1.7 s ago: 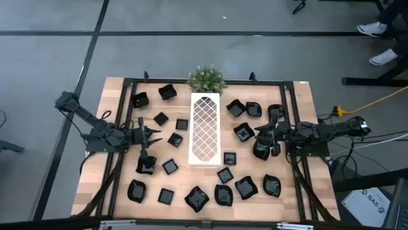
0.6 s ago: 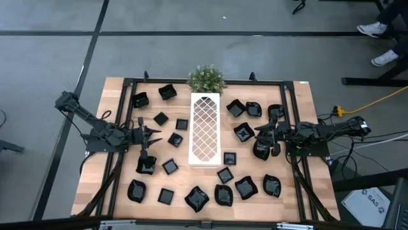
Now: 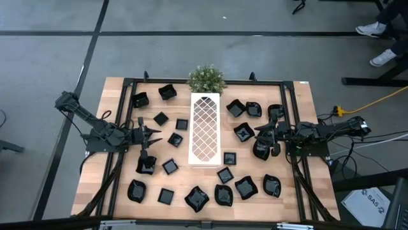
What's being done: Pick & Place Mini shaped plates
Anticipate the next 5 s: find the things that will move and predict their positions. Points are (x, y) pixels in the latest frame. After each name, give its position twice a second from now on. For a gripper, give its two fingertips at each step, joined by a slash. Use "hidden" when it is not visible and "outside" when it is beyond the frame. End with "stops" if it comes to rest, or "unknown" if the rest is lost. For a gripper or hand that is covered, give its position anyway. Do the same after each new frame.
robot's right gripper: (254, 137)/(254, 130) (254, 137)/(254, 130) (254, 137)/(254, 130) (254, 137)/(254, 130) (261, 133)/(261, 124) (268, 123)/(268, 114) (258, 131)/(258, 122) (248, 158)/(248, 149) (251, 163)/(250, 154) (250, 153)/(249, 145) (248, 148)/(246, 141)

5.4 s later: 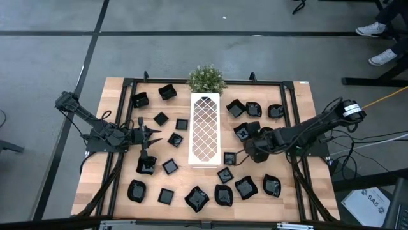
black wavy square mini plate: (244, 132) (244, 132) (245, 131) (246, 130) (242, 120) (229, 101) (214, 102) (208, 102) stops
robot's right gripper: (246, 143)/(245, 138) (245, 143)/(245, 141) (245, 140)/(245, 139) (244, 137)/(244, 137) (239, 123)/(239, 123) (228, 109)/(228, 109) (216, 111)/(216, 110) (208, 109)/(208, 109) (208, 111)/(208, 111) (209, 111)/(208, 106) (218, 121)/(218, 114)

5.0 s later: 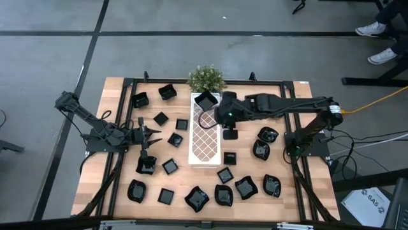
small black square mini plate: (229, 158) (229, 158) (229, 158) (229, 158) (229, 158) (229, 158) (231, 157) (236, 150) (239, 142) (238, 133) (228, 129)
robot's right gripper: (218, 121)/(218, 114) (236, 139)/(236, 132) (240, 151)/(239, 145) (241, 157)/(237, 153) (237, 160)/(233, 157) (236, 161)/(232, 159) (234, 160)/(233, 160) (238, 154)/(237, 154) (240, 144)/(240, 144) (238, 135)/(238, 135) (232, 129)/(232, 129)

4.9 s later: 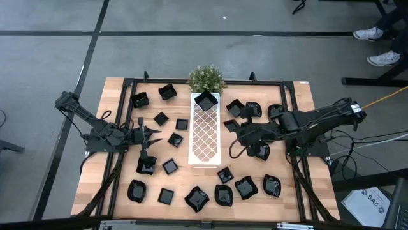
small black square mini plate: (232, 126) (215, 140) (206, 150) stops
robot's right gripper: (234, 129)/(234, 129) (218, 145)/(218, 145) (211, 153)/(211, 153) (209, 151)/(209, 151) (209, 152)/(209, 152) (210, 153)/(208, 151) (211, 157)/(209, 154) (218, 156)/(215, 152) (233, 150)/(230, 146) (241, 138)/(240, 134) (247, 128)/(248, 124)

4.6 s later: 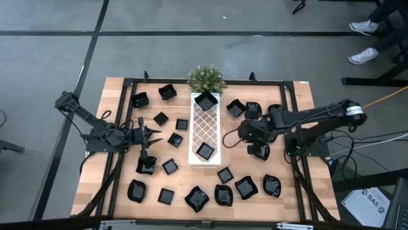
black leaf-shaped mini plate: (254, 109) hidden hidden hidden hidden (254, 108) (256, 107) (259, 104) (251, 102) (242, 108) (224, 112)
robot's right gripper: (242, 136)/(242, 132) (248, 126)/(249, 122) (248, 119)/(250, 112) (248, 118)/(250, 113) (249, 117)/(251, 114) (250, 115)/(250, 115) (256, 111)/(256, 111) (255, 110)/(255, 110) (248, 109)/(248, 109) (241, 115)/(241, 115) (227, 120)/(227, 120)

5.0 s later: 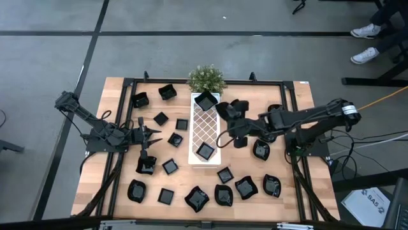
black leaf-shaped mini plate: (224, 112) (217, 118) (209, 123) (203, 128) stops
robot's right gripper: (227, 120)/(227, 120) (214, 133)/(214, 132) (210, 135)/(210, 134) (211, 135)/(210, 134) (212, 136)/(210, 132) (226, 136)/(225, 129) (238, 135)/(238, 130) (233, 125)/(235, 120) (235, 115)/(239, 108) (233, 116)/(237, 111) (231, 116)/(234, 111)

